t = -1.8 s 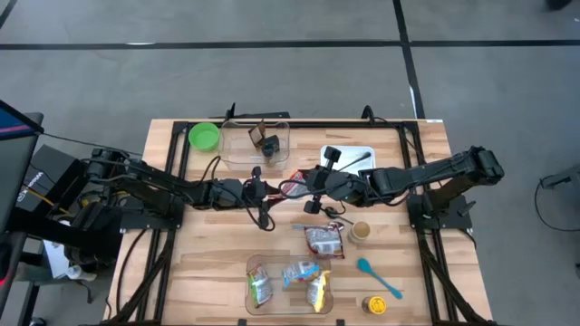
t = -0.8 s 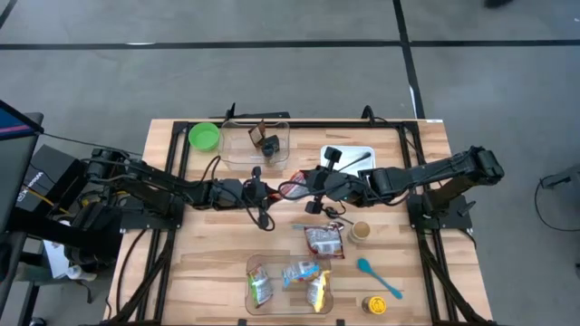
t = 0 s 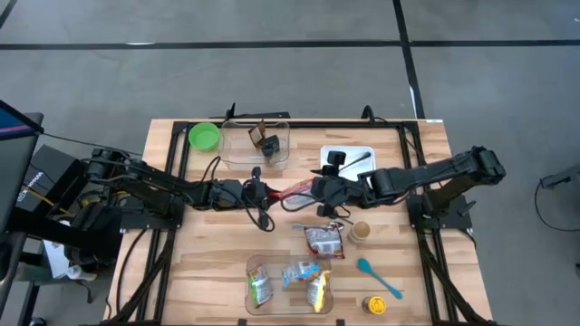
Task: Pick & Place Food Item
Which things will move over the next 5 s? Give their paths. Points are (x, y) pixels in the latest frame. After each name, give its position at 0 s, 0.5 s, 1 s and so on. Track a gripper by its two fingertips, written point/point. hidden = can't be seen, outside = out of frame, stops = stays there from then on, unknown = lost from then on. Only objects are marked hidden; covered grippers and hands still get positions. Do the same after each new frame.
red and orange snack bag: (297, 190) (298, 193) (299, 192) (298, 191) (295, 187) (292, 201) (284, 219) (277, 235) (273, 246) (271, 256) (268, 264)
robot's left gripper: (288, 194)/(288, 194) (287, 191)/(287, 192) (287, 191)/(287, 192) (287, 191)/(287, 191) (283, 189)/(283, 189) (280, 196)/(280, 196) (276, 212)/(276, 212) (267, 228)/(267, 228) (261, 241)/(261, 241) (260, 252)/(260, 252) (266, 268)/(266, 268)
robot's right gripper: (310, 181)/(311, 172) (318, 187)/(319, 179) (336, 181)/(338, 174) (356, 161)/(357, 159) (371, 144)/(371, 144) (378, 146)/(378, 146) (371, 147)/(371, 147) (365, 146)/(365, 146) stops

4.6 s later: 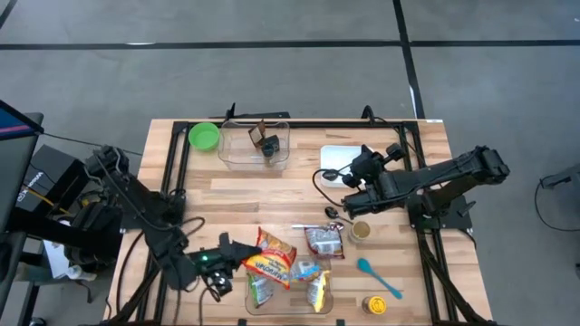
red and orange snack bag: (270, 258) (268, 265) (266, 272) (264, 279) (266, 280) (268, 281) (271, 282) (273, 283) stops
robot's left gripper: (262, 250)/(262, 250) (265, 273)/(265, 273) (260, 269)/(260, 269) (257, 272)/(257, 273) (262, 273)/(261, 273) (262, 276)/(262, 276) (263, 277)/(263, 277) (264, 277)/(263, 278) (267, 276)/(262, 281) (262, 264)/(258, 271) (270, 212)/(270, 219)

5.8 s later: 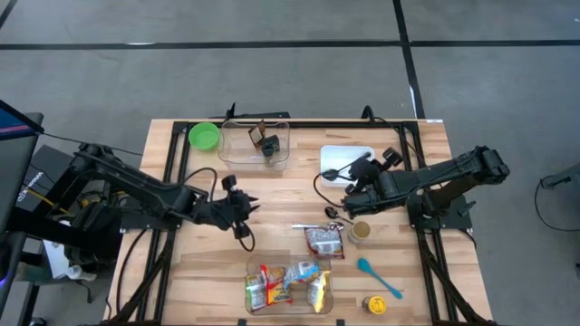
robot's left gripper: (258, 200)/(259, 205) (257, 192)/(259, 197) (260, 190)/(261, 194) stops
robot's right gripper: (365, 159)/(365, 159) (376, 170)/(376, 170) (382, 201)/(382, 201) (384, 213)/(384, 213) (377, 237)/(377, 237) (384, 247)/(384, 247) (382, 252)/(382, 252) (377, 251)/(377, 251) (372, 248)/(373, 246) (366, 251)/(375, 237) (363, 251)/(373, 236)

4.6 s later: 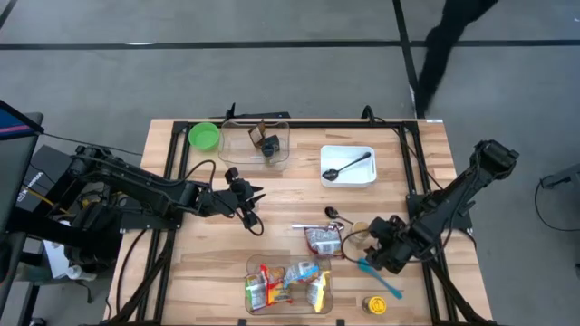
robot's right gripper: (365, 250)/(374, 236) (362, 249)/(372, 234) (360, 247)/(370, 231) (355, 245)/(365, 229) (351, 240)/(362, 225) (349, 235)/(361, 220) (348, 235)/(359, 220) stops

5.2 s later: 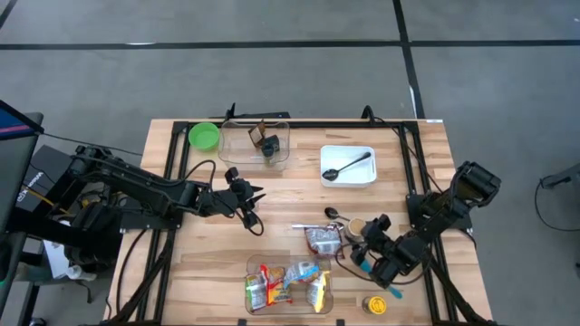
jar with wooden lid: (356, 230) (356, 230) (356, 230) (357, 226) (358, 223) (351, 213) (341, 204) (329, 201) (323, 187) (308, 183) (295, 188)
robot's left gripper: (263, 189)/(265, 194) (263, 189)/(265, 194) (263, 189)/(265, 194) (263, 189)/(265, 194) (263, 189)/(265, 194) (264, 189)/(266, 193) (264, 189)/(266, 193) (267, 187)/(269, 192) (269, 176)/(271, 181) (272, 173)/(274, 178) (272, 179)/(273, 184)
robot's right gripper: (345, 236)/(356, 222) (345, 236)/(356, 223) (346, 236)/(356, 224) (346, 236)/(356, 223) (349, 232)/(358, 218) (344, 218)/(352, 203) (332, 213)/(338, 197) (322, 210)/(326, 193) (316, 199)/(319, 183) (303, 193)/(305, 178) (292, 200)/(293, 185)

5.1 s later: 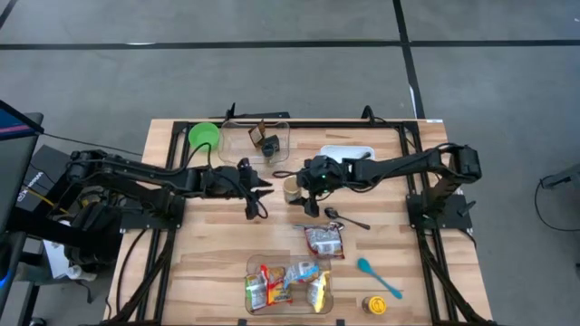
robot's left gripper: (272, 185)/(273, 190) (273, 194)/(273, 201) (273, 184)/(276, 208) (276, 180)/(279, 201) (280, 181)/(282, 203) (289, 187)/(291, 209) (294, 187)/(295, 209) (294, 186)/(295, 206) stops

